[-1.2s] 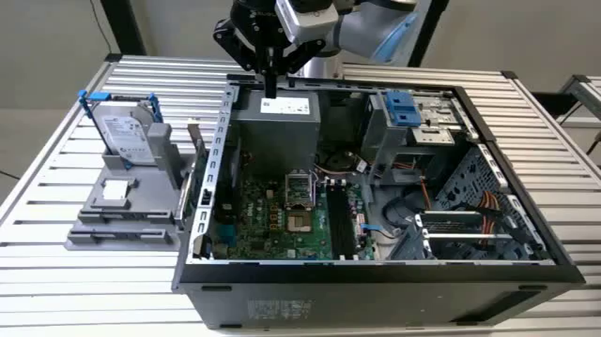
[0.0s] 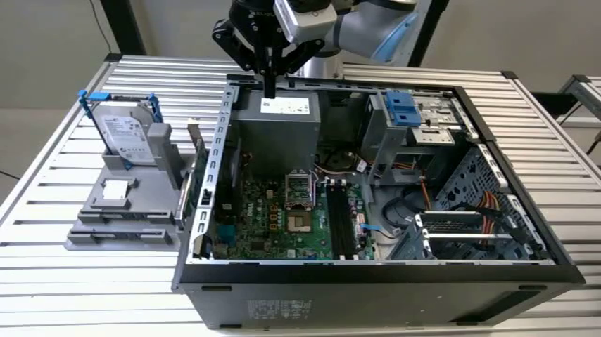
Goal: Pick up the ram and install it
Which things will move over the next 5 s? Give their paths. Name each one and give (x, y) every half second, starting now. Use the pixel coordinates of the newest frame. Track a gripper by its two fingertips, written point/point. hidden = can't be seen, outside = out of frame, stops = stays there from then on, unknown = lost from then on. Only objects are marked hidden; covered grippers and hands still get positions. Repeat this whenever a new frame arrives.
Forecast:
gripper: (271, 94)/(271, 94) (267, 94)/(267, 94) (262, 93)/(262, 93) (257, 93)/(257, 93) (253, 93)/(253, 93) (249, 93)/(249, 93) (244, 93)/(244, 93) (239, 93)/(239, 93) (234, 93)/(234, 93) (228, 93)/(228, 93) (223, 92)/(223, 92)

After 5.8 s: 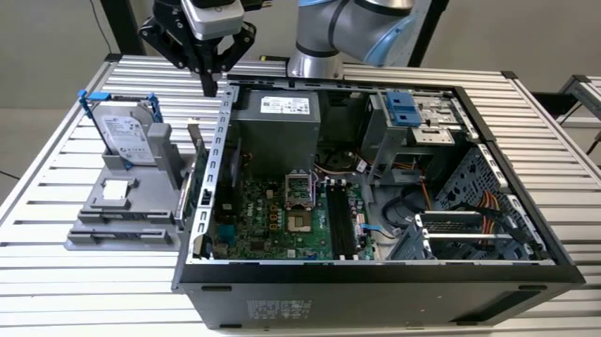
gripper: (212, 92)/(212, 92) (206, 92)/(206, 92) (199, 92)/(199, 92) (192, 91)/(192, 91) (186, 91)/(186, 91) (181, 91)/(181, 91) (176, 91)/(176, 91) (172, 91)/(172, 91) (168, 91)/(168, 91) (164, 91)/(164, 91) (158, 91)/(158, 91)

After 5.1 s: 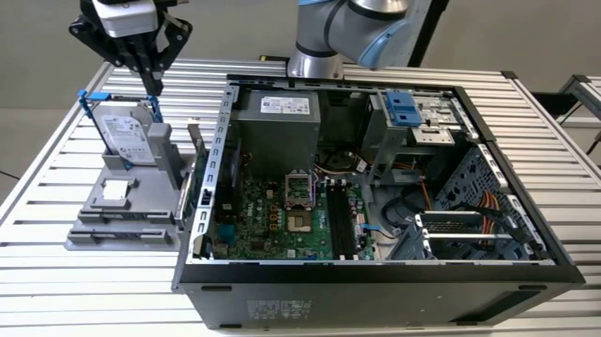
gripper: (157, 91)/(157, 91) (148, 90)/(148, 90) (140, 90)/(140, 90) (131, 90)/(131, 90) (123, 90)/(123, 90) (115, 90)/(115, 90) (107, 89)/(107, 89) (99, 89)/(99, 89) (94, 89)/(94, 89) stops

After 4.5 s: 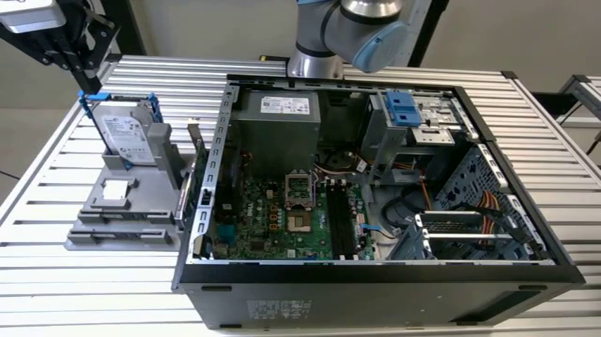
gripper: (93, 89)/(93, 89) (93, 89)/(93, 89) (93, 90)/(93, 90) (91, 93)/(91, 93) (88, 97)/(88, 97) (85, 101)/(85, 101) (82, 105)/(82, 105) (78, 109)/(78, 109) (75, 113)/(75, 113) (72, 117)/(72, 117) (70, 121)/(70, 121)

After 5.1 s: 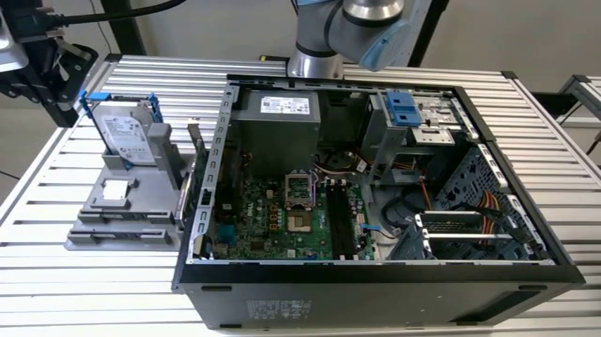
gripper: (69, 122)/(69, 122) (68, 124)/(68, 124) (68, 125)/(68, 125) (67, 128)/(67, 128) (65, 130)/(65, 130) stops

